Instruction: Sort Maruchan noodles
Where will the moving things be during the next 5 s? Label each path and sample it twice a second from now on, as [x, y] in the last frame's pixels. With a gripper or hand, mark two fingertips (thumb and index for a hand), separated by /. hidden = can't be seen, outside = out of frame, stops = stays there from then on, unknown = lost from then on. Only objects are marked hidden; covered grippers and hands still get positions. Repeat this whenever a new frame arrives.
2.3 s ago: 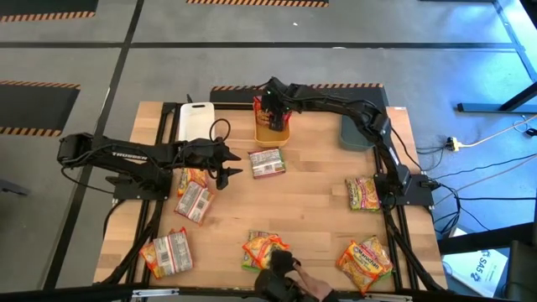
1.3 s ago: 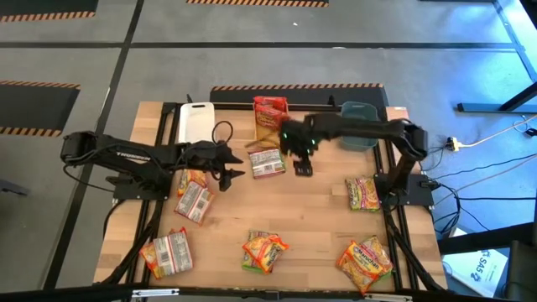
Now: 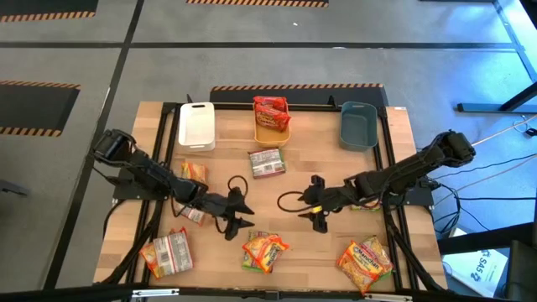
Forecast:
red noodle packet: [194, 202] [194, 202] [193, 201] [192, 197] [202, 200] [212, 203] [228, 204] [248, 206] [256, 206] [262, 207] [268, 211]
robot's left gripper: [254, 215]/[254, 225] [213, 204]/[219, 214] [202, 204]/[211, 211] [198, 199]/[207, 205] [202, 201]/[203, 202] [213, 207]/[213, 207] [236, 207]/[236, 207] [248, 209]/[248, 209] [254, 209]/[254, 209] [258, 213]/[258, 213] [262, 215]/[262, 215]
robot's right gripper: [297, 216]/[298, 202] [291, 218]/[292, 204] [289, 215]/[289, 201] [289, 212]/[289, 198] [288, 212]/[288, 198] [288, 212]/[289, 198] [288, 212]/[288, 198] [282, 212]/[282, 198] [271, 218]/[269, 198] [264, 215]/[263, 195] [265, 223]/[261, 203]

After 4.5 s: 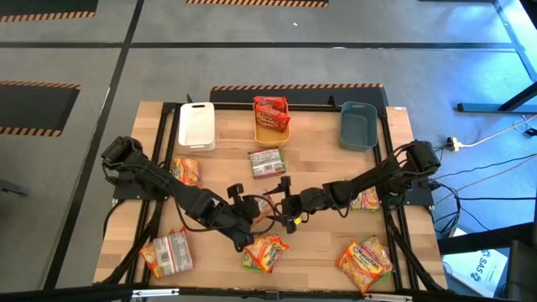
red noodle packet: [262, 207] [268, 211] [269, 209] [272, 201] [272, 197] [272, 196] [274, 196] [263, 191] [267, 177] [266, 166] [265, 154]
robot's left gripper: [258, 213]/[258, 213] [262, 215]/[262, 215] [262, 209]/[263, 210] [254, 200]/[256, 212] [260, 190]/[264, 207] [272, 192]/[274, 209] [273, 197]/[274, 205] [255, 187]/[256, 195] [263, 173]/[263, 182] [265, 152]/[265, 160] [262, 143]/[263, 152]
robot's right gripper: [264, 215]/[263, 195] [265, 223]/[261, 203] [265, 213]/[263, 207] [278, 203]/[277, 196] [279, 202]/[279, 196] [276, 206]/[275, 199] [277, 210]/[276, 198] [306, 208]/[304, 193] [298, 180]/[298, 165] [278, 163]/[277, 144] [277, 169]/[274, 148]

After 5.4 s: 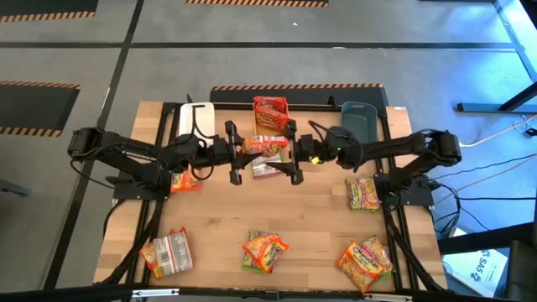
red noodle packet: [264, 145] [265, 144] [264, 138] [265, 126] [270, 122] [275, 119] [276, 124] stops
human hand: outside outside outside outside outside [291, 299]/[299, 292] [291, 299]/[297, 290] [290, 296]/[296, 284] [289, 294]/[294, 281] outside outside
robot's left gripper: [262, 143]/[263, 152] [262, 143]/[263, 152] [254, 135]/[257, 146] [225, 140]/[229, 151] [227, 145]/[231, 155] [228, 146]/[232, 156] [228, 146]/[232, 156] [228, 146]/[232, 156] [228, 145]/[232, 156] [231, 142]/[235, 152] [238, 153]/[242, 163]
robot's right gripper: [265, 164]/[263, 143] [264, 154]/[263, 145] [263, 146]/[263, 139] [267, 124]/[268, 118] [270, 112]/[271, 106] [271, 121]/[272, 116] [274, 128]/[275, 123] [274, 131]/[275, 123] [273, 126]/[275, 114] [278, 134]/[280, 121] [286, 156]/[289, 144]

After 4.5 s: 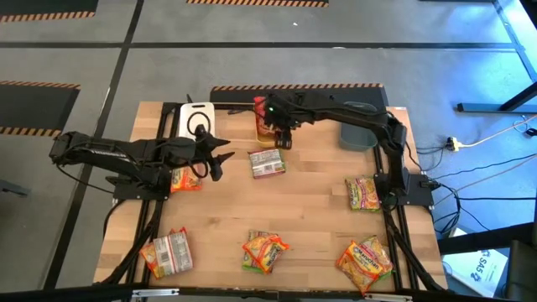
red noodle packet: [173, 253] [173, 253] [173, 253] [173, 253] [173, 253] [173, 253] [176, 251] [181, 249] [195, 244] [220, 232] [231, 227]
orange noodle packet: [160, 256] [160, 256] [160, 256] [160, 256] [160, 256] [160, 256] [163, 254] [169, 252] [183, 245] [209, 232] [220, 226]
robot's left gripper: [231, 142]/[235, 152] [238, 153]/[242, 163] [251, 192]/[253, 201] [250, 228]/[251, 237] [218, 244]/[220, 255] [168, 248]/[173, 257] [190, 245]/[193, 256] [156, 258]/[160, 269] [193, 241]/[196, 252] [215, 230]/[216, 241] [214, 232]/[215, 243]
robot's right gripper: [278, 134]/[280, 121] [286, 156]/[289, 144] [288, 194]/[289, 182] [287, 232]/[285, 218] [286, 235]/[285, 220] [281, 238]/[280, 224] [281, 239]/[280, 224] [280, 236]/[279, 221] [279, 235]/[278, 221] [275, 235]/[275, 220] [262, 219]/[264, 207]

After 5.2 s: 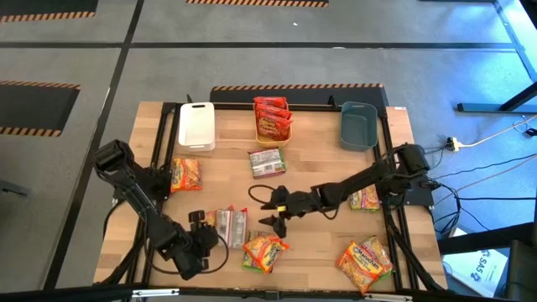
red noodle packet: [231, 227] [231, 227] [235, 224] [239, 221] [242, 219] [243, 222] [240, 221] [245, 206] [252, 188] [259, 170] [260, 150]
orange noodle packet: [220, 226] [220, 226] [224, 223] [228, 220] [231, 218] stops
robot's left gripper: [213, 233]/[214, 244] [215, 230]/[216, 244] [217, 228]/[218, 242] [224, 223]/[227, 236] [228, 221]/[231, 234] [229, 220]/[233, 233] [230, 224]/[233, 237] [221, 226]/[224, 240] [217, 217]/[221, 231] [229, 185]/[232, 199] [239, 155]/[244, 169]
robot's right gripper: [259, 221]/[261, 210] [256, 218]/[260, 207] [250, 228]/[255, 215] [247, 226]/[252, 214] [250, 223]/[256, 211] [242, 230]/[244, 218] [242, 225]/[243, 220] [245, 224]/[245, 218] [259, 212]/[258, 206] [264, 182]/[264, 176] [269, 134]/[271, 129]

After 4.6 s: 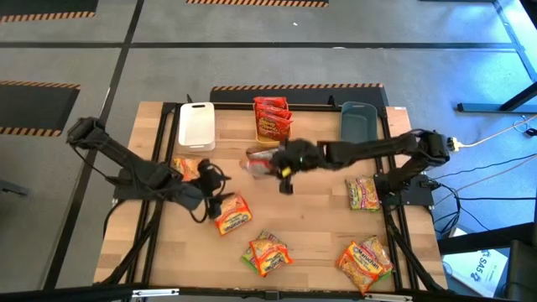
red noodle packet: [260, 166] [260, 146] [260, 127] [260, 111] [260, 113] [255, 126] [247, 147] [239, 168] [234, 176] stops
robot's left gripper: [232, 178]/[236, 192] [241, 151]/[247, 164] [254, 133]/[258, 144] [259, 124]/[262, 134] [260, 125]/[263, 133] [262, 129]/[263, 133] [258, 140]/[259, 141] [256, 150]/[256, 151] [239, 181]/[239, 182] [219, 180]/[219, 180] [216, 176]/[219, 181]
robot's right gripper: [265, 172]/[265, 166] [268, 125]/[270, 121] [266, 107]/[267, 105] [264, 114]/[264, 112] [264, 116]/[264, 115] [264, 118]/[264, 115] [264, 114]/[265, 110] [265, 130]/[265, 123] [269, 158]/[270, 147] [261, 170]/[263, 160] [255, 176]/[257, 168]

